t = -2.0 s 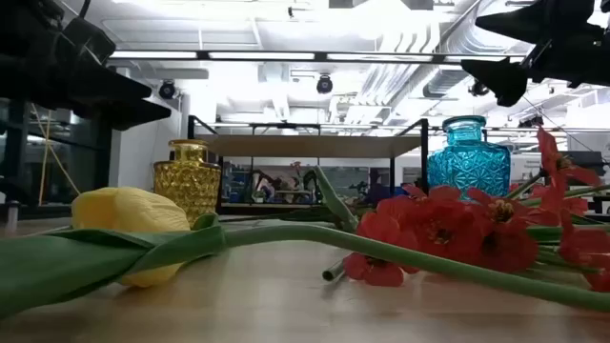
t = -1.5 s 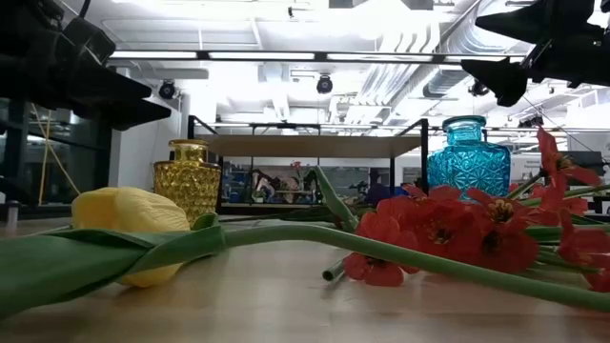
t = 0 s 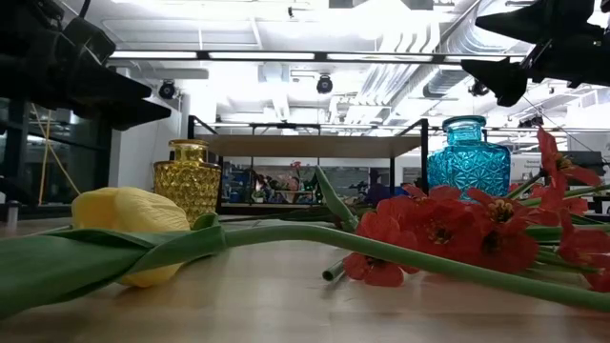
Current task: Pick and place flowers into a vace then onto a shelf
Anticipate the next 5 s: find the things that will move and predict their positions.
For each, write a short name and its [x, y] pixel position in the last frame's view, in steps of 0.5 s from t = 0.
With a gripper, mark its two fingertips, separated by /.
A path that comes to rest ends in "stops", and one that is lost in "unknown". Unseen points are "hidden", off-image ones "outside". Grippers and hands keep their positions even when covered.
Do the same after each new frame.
robot's left gripper: [172, 112]/[148, 90] [171, 113]/[148, 88] [171, 61]/outside outside outside outside [185, 12]/outside [104, 71]/[136, 26] [110, 96]/[149, 66] [109, 129]/[152, 115] [102, 133]/[143, 117]
robot's right gripper: [473, 26]/[457, 64] [473, 26]/[457, 64] [473, 26]/[457, 64] outside outside outside outside outside outside outside outside

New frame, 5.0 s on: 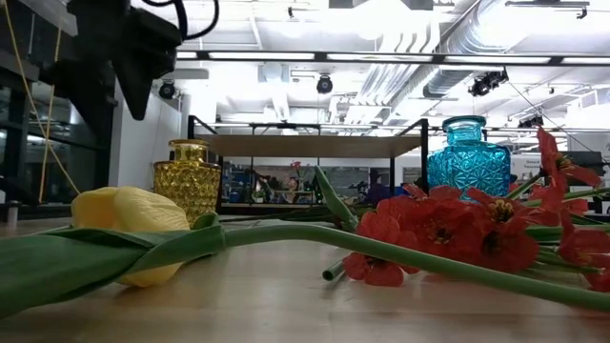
robot's left gripper: [102, 133]/[143, 117] [71, 145]/[121, 129] [55, 189]/[114, 168] [55, 196]/[115, 178] [50, 230]/[113, 221] [43, 233]/[105, 229] [30, 232]/[94, 232] [26, 239]/[90, 245] [34, 238]/[77, 244] [44, 240]/[65, 242] [55, 239]/[60, 240]

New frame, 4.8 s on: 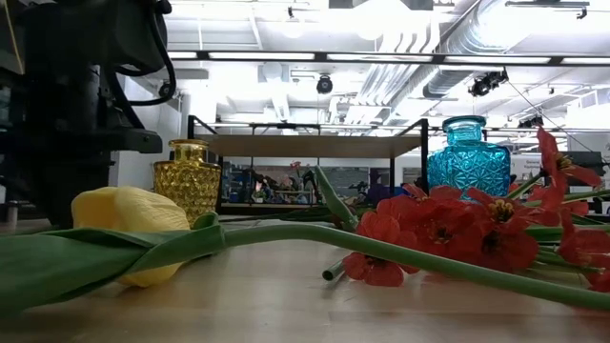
orange-red tulip: [65, 229] [57, 226] [55, 167] [84, 47] [124, 19] [166, 26] [193, 43] [196, 52] [196, 65] [196, 84] [196, 92]
robot's left gripper: [56, 240]/[61, 241] [48, 232]/[52, 233] outside [42, 46]/[46, 45] outside outside [204, 13]/[207, 12] [204, 31]/[207, 30] [203, 45]/[206, 44] [202, 73]/[207, 72] [199, 82]/[206, 81]

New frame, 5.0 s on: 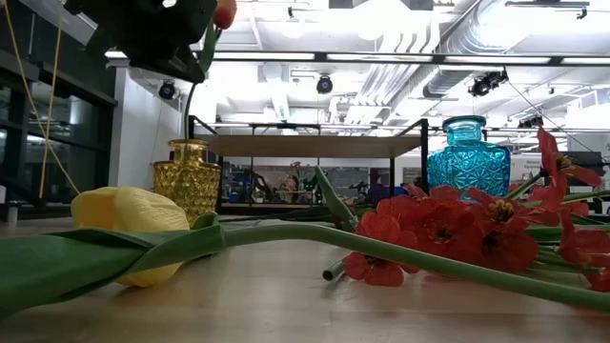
orange-red tulip: [196, 92] [203, 100] [210, 107] stops
robot's left gripper: [199, 82]/[206, 81] [193, 90]/[204, 89] [185, 100]/[196, 99] [170, 106]/[182, 108] [137, 94]/[149, 97] [136, 25]/[147, 15] outside outside outside [113, 5]/outside [106, 10]/outside

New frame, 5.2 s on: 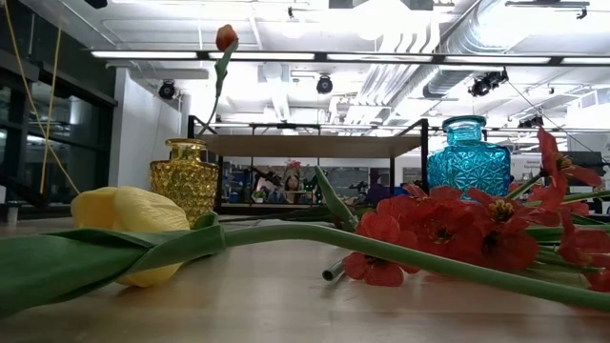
robot's right gripper: outside outside/[569, 15] outside/[595, 67] [607, 102]/outside [553, 143]/[595, 183] [544, 154]/[584, 186] [554, 181]/[594, 205] [563, 232]/[603, 237] [567, 236]/[598, 240] [578, 236]/[608, 240] [578, 244]/outside

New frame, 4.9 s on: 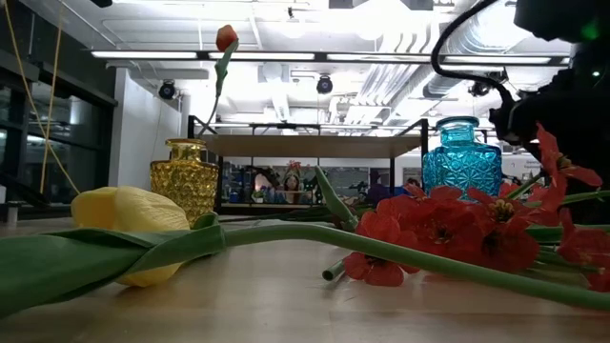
robot's right gripper: [573, 239]/[605, 242] [582, 252]/outside [600, 256]/outside [604, 256]/outside outside outside outside outside outside stops

